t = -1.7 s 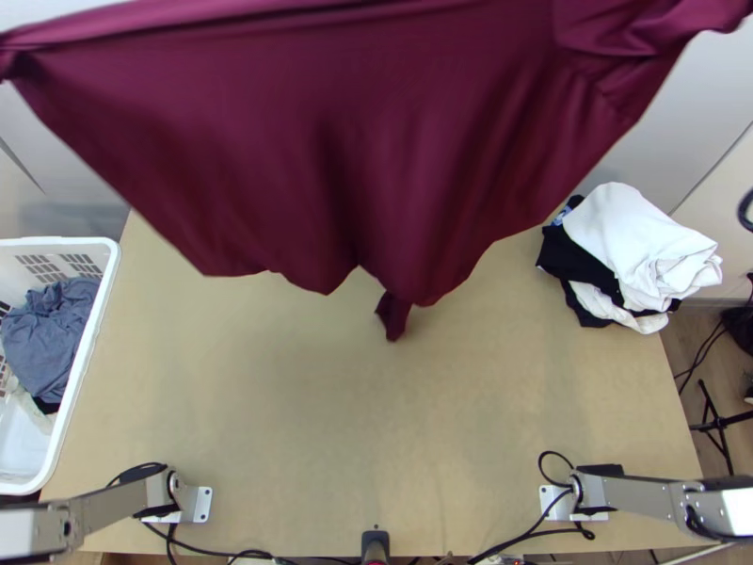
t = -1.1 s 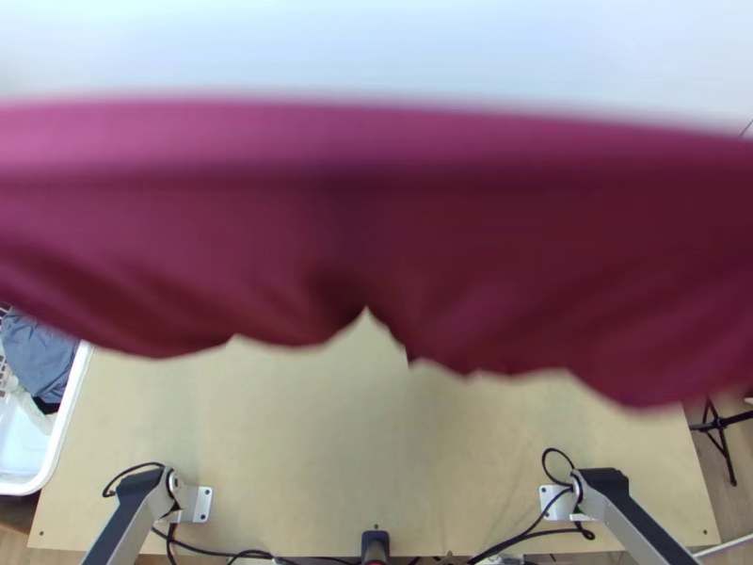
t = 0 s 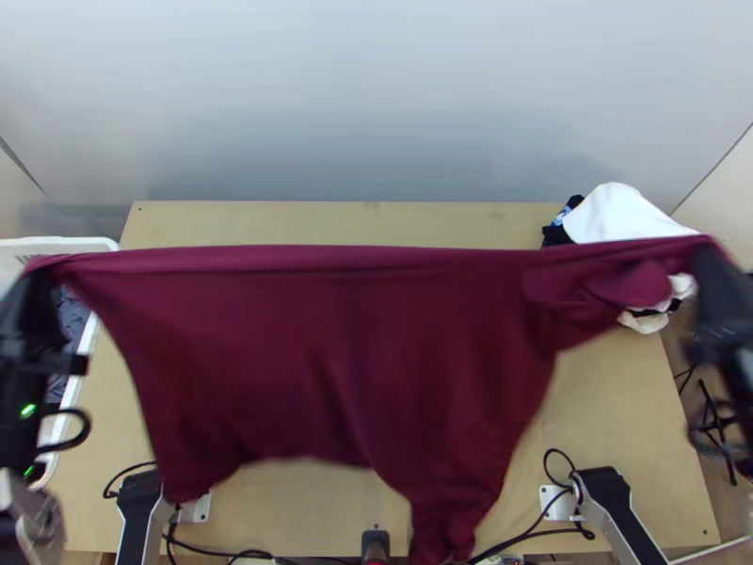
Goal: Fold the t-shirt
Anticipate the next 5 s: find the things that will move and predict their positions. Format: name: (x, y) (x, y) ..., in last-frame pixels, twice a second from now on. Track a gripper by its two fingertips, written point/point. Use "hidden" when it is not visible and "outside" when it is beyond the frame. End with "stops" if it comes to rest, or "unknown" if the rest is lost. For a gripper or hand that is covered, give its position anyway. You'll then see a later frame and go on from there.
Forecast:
maroon t-shirt: (351, 365) (356, 345) (360, 322) (357, 300) (358, 303) (358, 317) (359, 327) stops
robot's left gripper: (31, 256)/(31, 256) (139, 241)/(139, 241) (193, 186)/(193, 186) (212, 164)/(212, 164) (217, 181)/(217, 181) (215, 213)/(215, 213) (209, 234)/(209, 234) (206, 243)/(206, 243) (207, 260)/(213, 260) (190, 258)/(224, 259) (148, 267)/(185, 270)
robot's right gripper: (710, 228)/(710, 228) (554, 219)/(554, 220) (516, 172)/(516, 172) (505, 152)/(505, 152) (498, 168)/(498, 168) (500, 201)/(500, 201) (494, 250)/(494, 250) (496, 273)/(497, 273) (484, 301)/(485, 301) (469, 299)/(509, 292) (483, 330)/(524, 315)

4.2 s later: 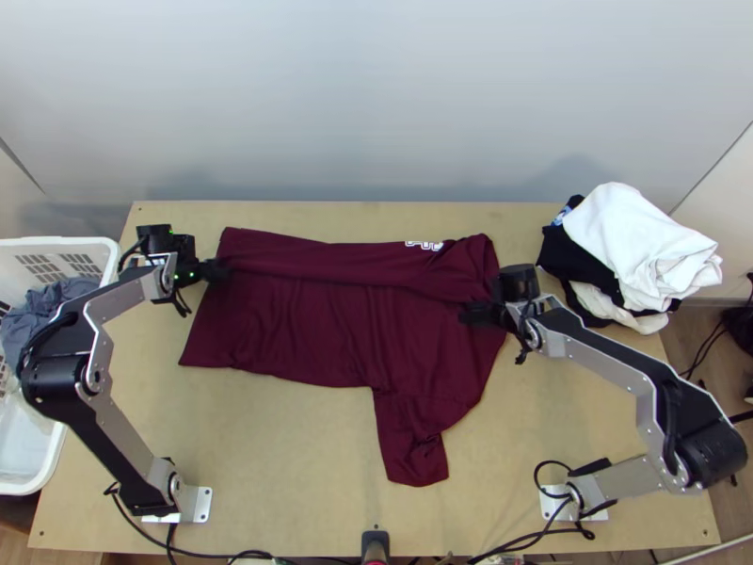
maroon t-shirt: (359, 330) (359, 330) (359, 330) (359, 330) (359, 330) (359, 330) (359, 330) (359, 329) (361, 323) (361, 308) (361, 293)
robot's left gripper: (200, 265)/(222, 266) (177, 250)/(212, 251) (142, 296)/(178, 300) (168, 363)/(197, 374) (178, 365)/(206, 376) (186, 357)/(213, 368) (188, 354)/(215, 366) (200, 360)/(208, 363) (199, 342)/(199, 342) (192, 297)/(192, 297) (183, 255)/(183, 255)
robot's right gripper: (470, 304)/(498, 301) (476, 305)/(517, 295) (478, 357)/(517, 339) (472, 409)/(505, 385) (460, 450)/(484, 419) (435, 485)/(453, 448) (416, 485)/(428, 458) (420, 471)/(421, 470) (428, 433)/(428, 433) (441, 356)/(442, 356) (478, 287)/(479, 286)

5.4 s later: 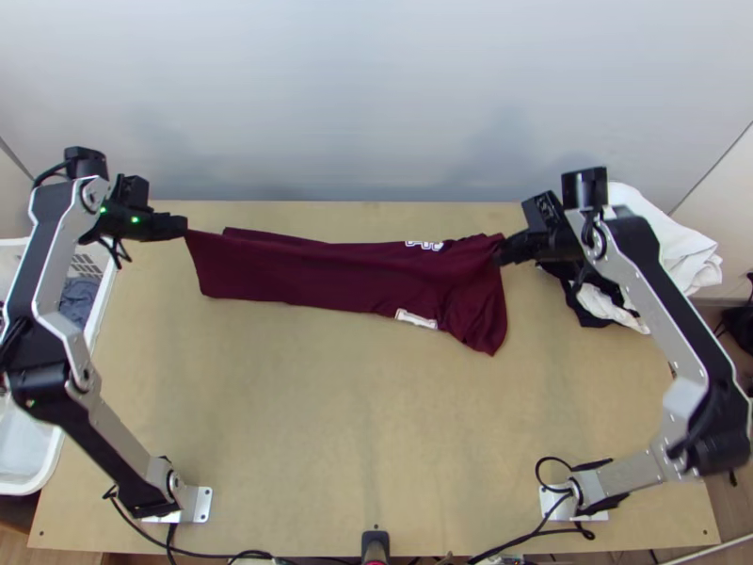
maroon t-shirt: (361, 281) (365, 282) (367, 282) (367, 282) (367, 282) (367, 282) (367, 282) (370, 282) (371, 280) (376, 278) (394, 279)
robot's left gripper: (185, 234)/(185, 234) (216, 242)/(216, 242) (223, 237)/(223, 237) (183, 230)/(213, 225) (185, 256)/(209, 246) (215, 260)/(235, 247) (224, 261)/(243, 251) (254, 262)/(254, 262) (247, 247)/(247, 247) (260, 233)/(260, 232) (305, 229)/(305, 229)
robot's right gripper: (501, 244)/(502, 243) (494, 242)/(494, 242) (499, 249)/(503, 248) (487, 245)/(522, 231) (494, 243)/(538, 224) (496, 246)/(543, 229) (494, 250)/(541, 235) (493, 258)/(540, 244) (493, 268)/(539, 256) (496, 294)/(541, 282) (512, 322)/(556, 314)

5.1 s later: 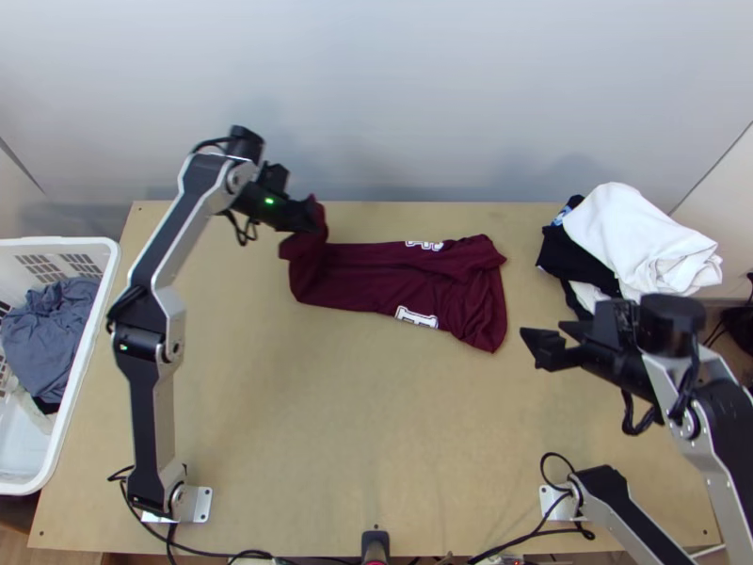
maroon t-shirt: (399, 279) (412, 282) (426, 284) (431, 287) stops
robot's left gripper: (317, 230)/(317, 230) (379, 241)/(379, 241) (431, 254)/(431, 254) (460, 270)/(479, 275) (469, 257)/(494, 257) (457, 263)/(457, 263) (468, 296)/(468, 296) (512, 301)/(512, 301) (496, 272)/(509, 282) (384, 221)/(413, 234) (272, 205)/(305, 214)
robot's right gripper: (517, 327)/(560, 321) (532, 341)/(573, 342) (546, 344)/(586, 350) (552, 344)/(591, 353) (546, 345)/(585, 352) (543, 345)/(581, 352) (542, 343)/(579, 350) (537, 344)/(575, 351) (522, 348)/(557, 355) (489, 329)/(518, 338) (466, 314)/(495, 325)

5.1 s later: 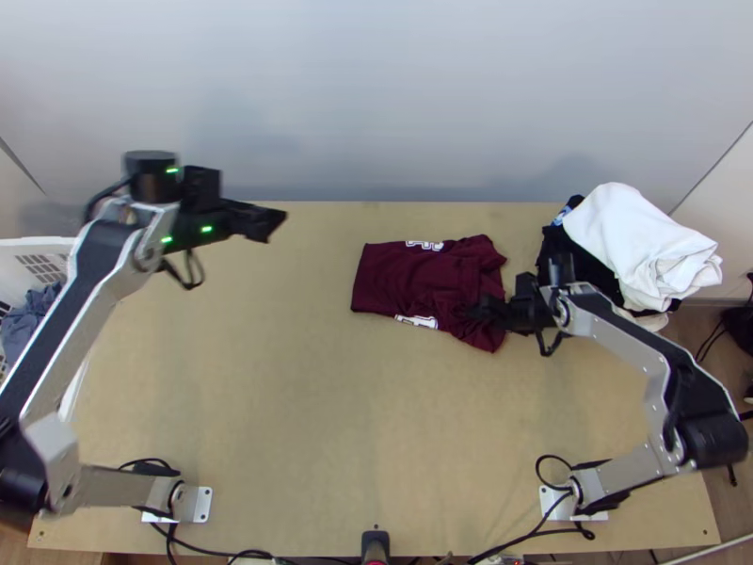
maroon t-shirt: (432, 287) (428, 286) (457, 233) (486, 179) (523, 155) (572, 176) (620, 197) (648, 214) (646, 227) (643, 239) (645, 244)
robot's left gripper: (253, 206)/(287, 214) (202, 207)/(239, 213) (183, 223)/(220, 227) (157, 241)/(195, 243) (154, 247)/(192, 249) (162, 257)/(199, 259) (166, 270)/(203, 276) (179, 281)/(216, 291) (187, 293)/(224, 303) (184, 299)/(221, 308) (168, 306)/(208, 314)
robot's right gripper: (463, 310)/(492, 322) (447, 299)/(464, 305) (460, 266)/(464, 267) (480, 179)/(483, 180) (567, 98)/(572, 99) (684, 82)/(690, 83) (679, 173)/(684, 174) (673, 251)/(678, 252) (628, 279)/(665, 282) (631, 270)/(684, 277) (606, 321)/(662, 323)

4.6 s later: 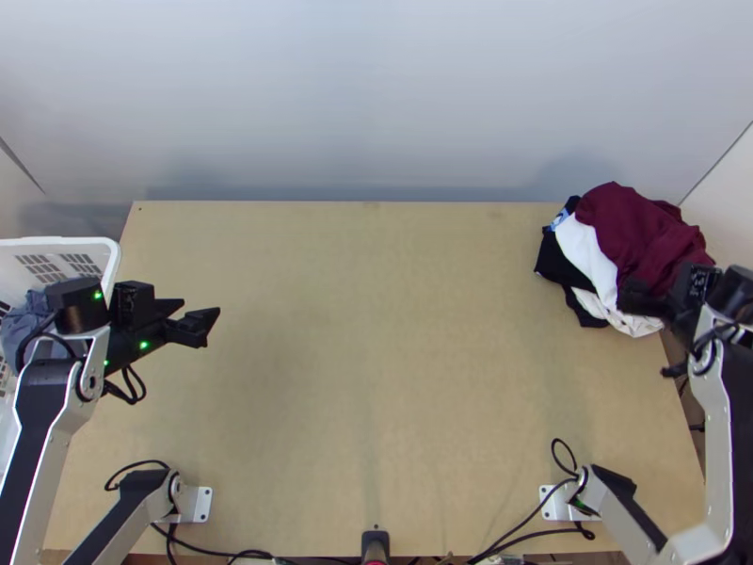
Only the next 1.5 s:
robot's left gripper: (183, 301)/(221, 310) (161, 304)/(201, 310) (135, 316)/(181, 321) (152, 341)/(194, 342)
robot's right gripper: (628, 277)/(681, 283) (604, 324)/(660, 327) (573, 319)/(626, 316) (553, 339)/(602, 333)

